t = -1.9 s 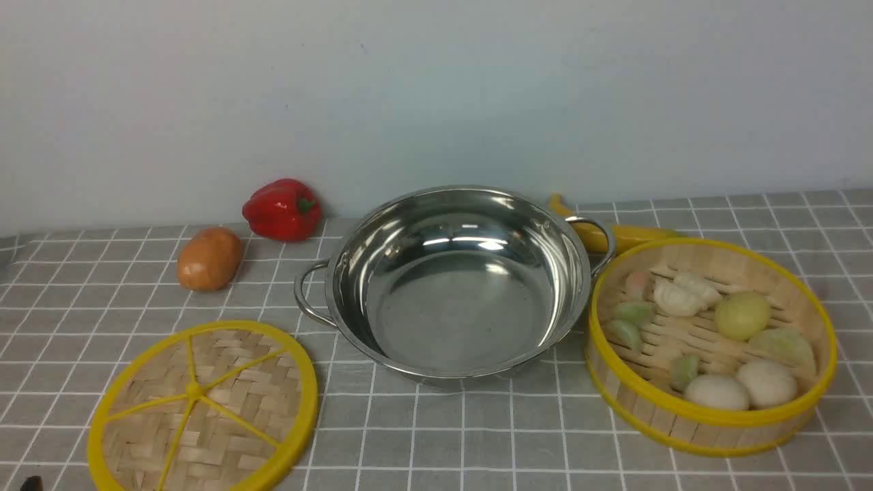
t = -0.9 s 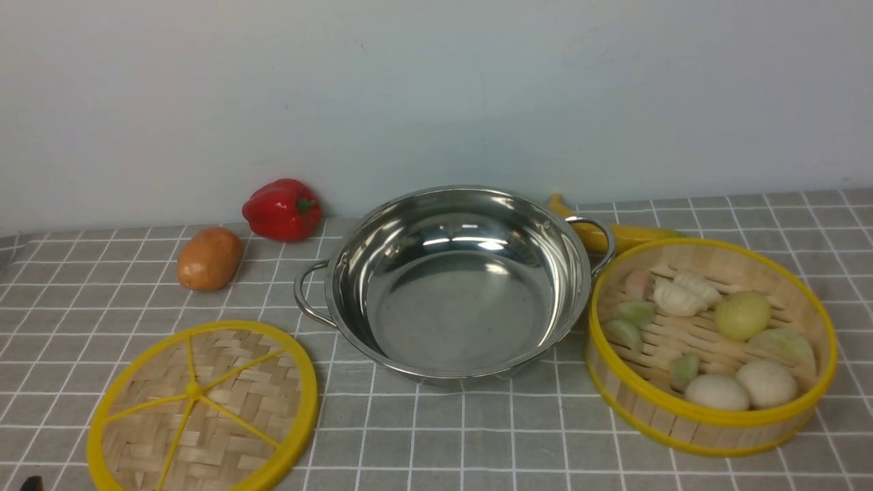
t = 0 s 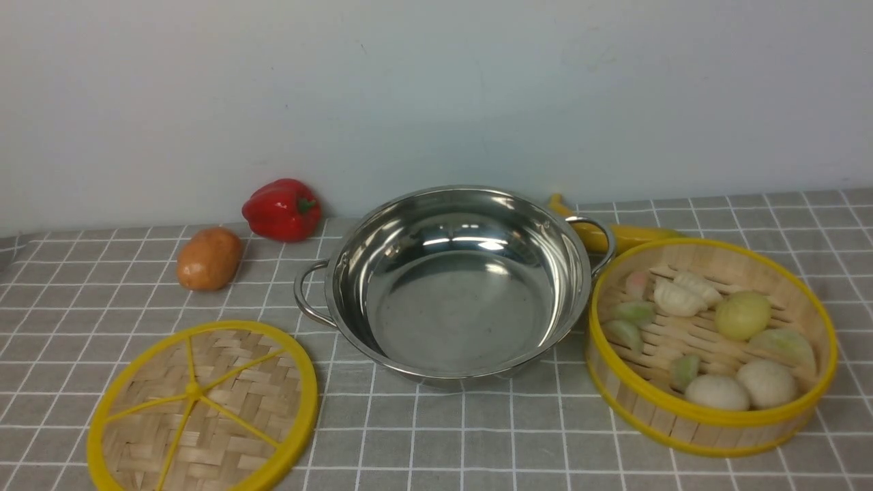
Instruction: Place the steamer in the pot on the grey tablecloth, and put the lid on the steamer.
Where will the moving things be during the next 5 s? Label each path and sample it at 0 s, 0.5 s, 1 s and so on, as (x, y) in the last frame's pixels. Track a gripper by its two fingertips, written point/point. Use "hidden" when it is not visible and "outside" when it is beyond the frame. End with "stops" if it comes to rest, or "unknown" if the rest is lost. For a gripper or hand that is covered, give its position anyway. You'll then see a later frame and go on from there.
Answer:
bamboo steamer basket with dumplings: (711, 345) (711, 345) (711, 345) (711, 345) (711, 345) (711, 345) (729, 300) (698, 264) (583, 258) (468, 252) (465, 273)
robot's left gripper: outside outside outside (117, 371)/(141, 370) (111, 397)/(135, 396) (109, 394)/(138, 393) (109, 394)/(139, 393) (108, 394)/(139, 393) (107, 394)/(140, 393) (112, 391)/(144, 389) (113, 387)/(145, 385)
robot's right gripper: outside outside outside outside (836, 310)/(867, 312) (801, 334)/(826, 336) (835, 330)/(845, 330) (856, 188)/(868, 189) (603, 178)/(612, 177) (554, 215)/(563, 215) (546, 250)/(554, 250)

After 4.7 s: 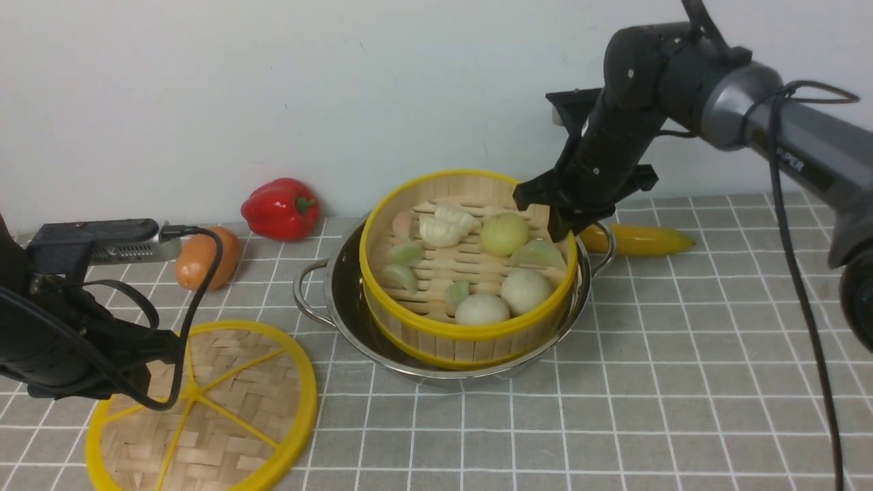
woven lid with yellow rim: (203, 411) (203, 411) (203, 411) (203, 411) (224, 397) (327, 327) (431, 257) (453, 257) (456, 267) (462, 265) (463, 262)
robot's left gripper: (113, 387)/(145, 386) (118, 386)/(150, 384) (137, 372)/(167, 369) (175, 392)/(202, 387) (180, 392)/(194, 391) (220, 226)/(235, 229) (438, 209)/(451, 214) (444, 235)/(455, 240) (451, 236)/(463, 241) stops
robot's right gripper: (552, 232)/(560, 231) (543, 251)/(553, 250) (515, 215)/(554, 214) outside outside outside outside outside stops

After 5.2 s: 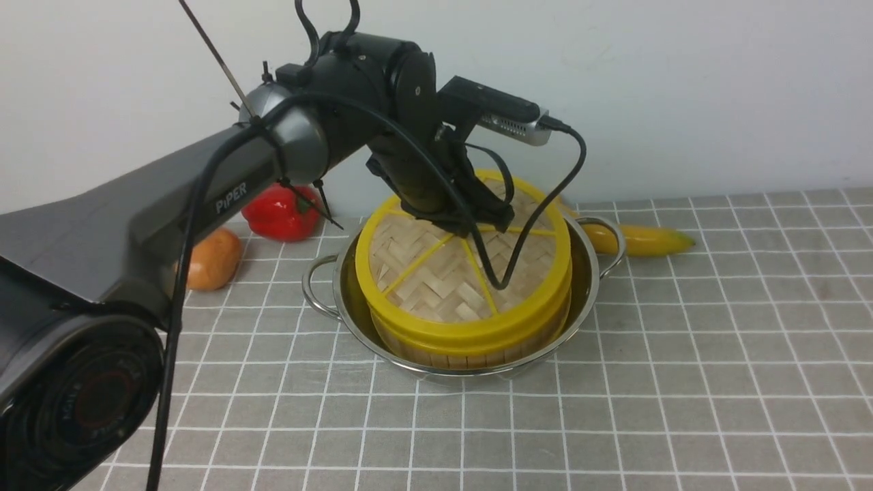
robot's left gripper: (456, 224)/(467, 230) (461, 234)/(472, 239) (466, 230)/(477, 237) (471, 229)/(483, 236) (467, 227)/(479, 233) (465, 226)/(477, 232) (463, 228)/(475, 233) (464, 230)/(475, 236) (456, 217)/(484, 232) (350, 40)/(415, 73) (215, 27)/(215, 27)

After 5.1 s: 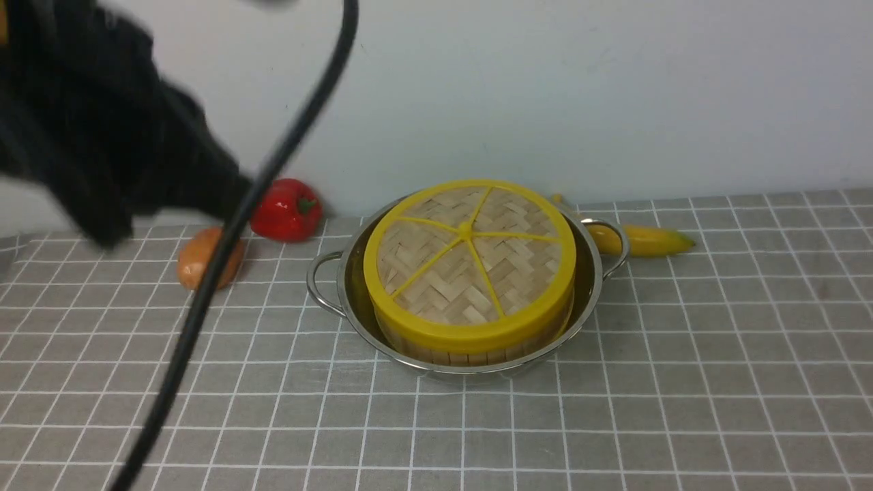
robot's left gripper: (210, 157)/(210, 157) (169, 391)/(169, 391) (152, 388)/(154, 389) outside outside outside outside outside outside stops

